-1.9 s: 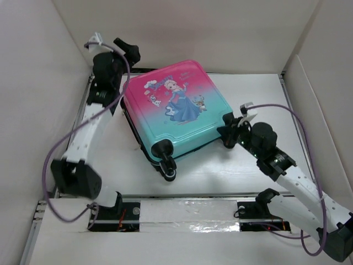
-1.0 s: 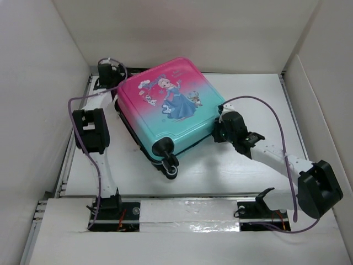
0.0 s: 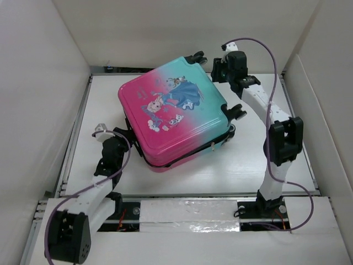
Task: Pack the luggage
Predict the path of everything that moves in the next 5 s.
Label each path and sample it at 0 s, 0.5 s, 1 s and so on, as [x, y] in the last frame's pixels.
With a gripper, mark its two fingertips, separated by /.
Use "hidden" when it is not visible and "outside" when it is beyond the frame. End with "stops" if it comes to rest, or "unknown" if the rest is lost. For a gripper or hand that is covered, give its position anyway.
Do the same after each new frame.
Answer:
pink and teal suitcase: [176, 113] [179, 116] [179, 116] [177, 111] [175, 109] [184, 109] [192, 109] stops
robot's left gripper: [127, 136]/[132, 131] [126, 137]/[132, 131] [129, 141]/[133, 137] [137, 136]/[138, 135] [141, 141]/[143, 140] [153, 143]/[155, 142] [164, 145]/[166, 145] stops
robot's right gripper: [209, 74]/[217, 73] [227, 100]/[227, 100] [227, 137]/[229, 136] [226, 127]/[228, 127] [229, 102]/[236, 103] [211, 142]/[211, 142] [214, 152]/[218, 150] [214, 148]/[215, 148] [213, 154]/[221, 151] [221, 155]/[225, 154] [216, 152]/[224, 150]

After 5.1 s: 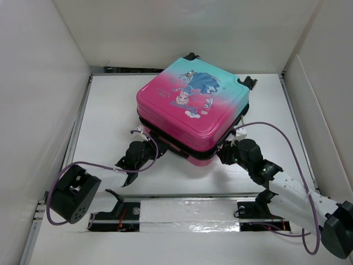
robot's left gripper: [165, 145]/[167, 145] [166, 145]/[168, 144] [167, 144]/[169, 143] [165, 146]/[167, 145] [164, 147]/[172, 146] [167, 150]/[173, 149] [169, 149]/[176, 149] [171, 148]/[175, 147] [171, 148]/[174, 147] [169, 146]/[172, 145] [168, 144]/[171, 143]
robot's right gripper: [217, 152]/[222, 150] [217, 150]/[217, 150] [199, 179]/[199, 179] [224, 148]/[228, 147] [218, 149]/[222, 148] [216, 149]/[219, 148] [211, 153]/[218, 150] [215, 157]/[220, 156] [216, 150]/[222, 148] [213, 148]/[217, 146] [212, 147]/[213, 146]

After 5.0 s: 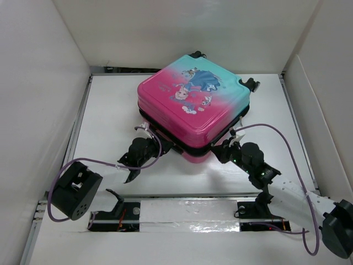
pink and teal suitcase: [193, 107] [194, 106] [199, 105] [198, 106] [198, 106] [198, 106] [197, 105] [203, 107] [210, 110] stops
robot's left gripper: [168, 144]/[171, 143] [168, 142]/[172, 141] [174, 143]/[178, 142] [173, 144]/[176, 143] [173, 144]/[176, 143] [173, 144]/[176, 143] [172, 142]/[176, 141] [169, 138]/[172, 136] [168, 138]/[172, 137] [142, 111]/[150, 106] [139, 98]/[147, 89]
robot's right gripper: [212, 147]/[213, 146] [205, 156]/[205, 156] [185, 172]/[185, 172] [212, 158]/[217, 157] [213, 158]/[221, 156] [211, 153]/[215, 151] [206, 156]/[207, 155] [194, 159]/[195, 158] [184, 169]/[192, 162] [224, 141]/[224, 141] [262, 122]/[273, 128]

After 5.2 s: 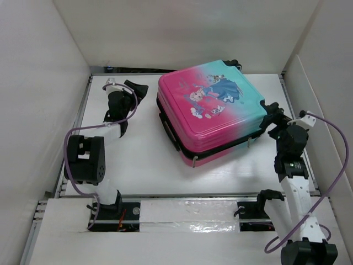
pink and teal suitcase: [211, 111] [211, 111] [211, 111] [210, 109] [207, 107] [201, 105] [196, 106] [195, 109] [194, 111] stops
robot's left gripper: [138, 96]/[147, 86] [147, 87]/[155, 78] [148, 88]/[156, 79] [148, 87]/[156, 78] [151, 86]/[159, 78] [144, 98]/[154, 90] [141, 117]/[154, 109] [148, 115]/[163, 108] [139, 100]/[154, 94] [136, 125]/[145, 120] [143, 143]/[151, 139]
robot's right gripper: [266, 115]/[283, 125] [271, 103]/[278, 113] [270, 100]/[268, 109] [263, 91]/[261, 97] [262, 80]/[259, 86] [249, 75]/[246, 81] [236, 70]/[237, 74] [233, 68]/[239, 73] [240, 87]/[250, 91] [253, 86]/[265, 92] [268, 95]/[276, 98]

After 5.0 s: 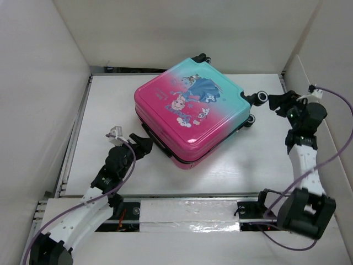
pink and teal suitcase: [192, 112] [192, 112] [192, 112] [192, 111] [194, 110] [200, 109] [208, 109] [211, 110] stops
robot's left gripper: [143, 143]/[151, 139] [150, 147]/[156, 144] [153, 146]/[159, 143] [155, 145]/[159, 142] [157, 142]/[159, 141] [170, 144]/[171, 143] [176, 142]/[178, 141] [180, 144]/[181, 143] [176, 147]/[178, 146] [165, 139]/[173, 137] [136, 81]/[145, 72]
robot's right gripper: [268, 95]/[276, 98] [220, 147]/[221, 146] [192, 182]/[199, 174] [190, 167]/[199, 162] [193, 161]/[194, 161] [209, 160]/[209, 160] [196, 162]/[196, 162] [186, 152]/[186, 152] [176, 153]/[182, 148] [189, 140]/[191, 139] [285, 118]/[285, 118]

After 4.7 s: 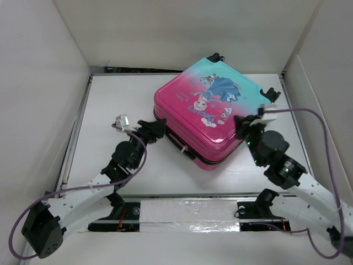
pink and teal suitcase: [212, 112] [212, 112] [208, 109] [205, 107] [202, 108] [200, 110] [199, 112] [199, 112] [199, 111] [201, 111] [206, 112]
robot's left gripper: [154, 121]/[163, 117] [135, 78]/[144, 68] [143, 97]/[151, 88] [144, 115]/[151, 106] [155, 140]/[165, 134] [143, 140]/[157, 134] [143, 125]/[144, 124] [149, 144]/[150, 143] [155, 148]/[158, 147] [159, 147]/[161, 146] [172, 154]/[174, 154]
robot's right gripper: [235, 114]/[235, 114] [285, 123]/[285, 123] [261, 115]/[261, 115] [253, 100]/[253, 100] [245, 82]/[245, 82] [236, 78]/[251, 78] [253, 87]/[254, 87] [220, 150]/[225, 148] [221, 152]/[228, 150] [219, 148]/[219, 148] [182, 166]/[182, 166]

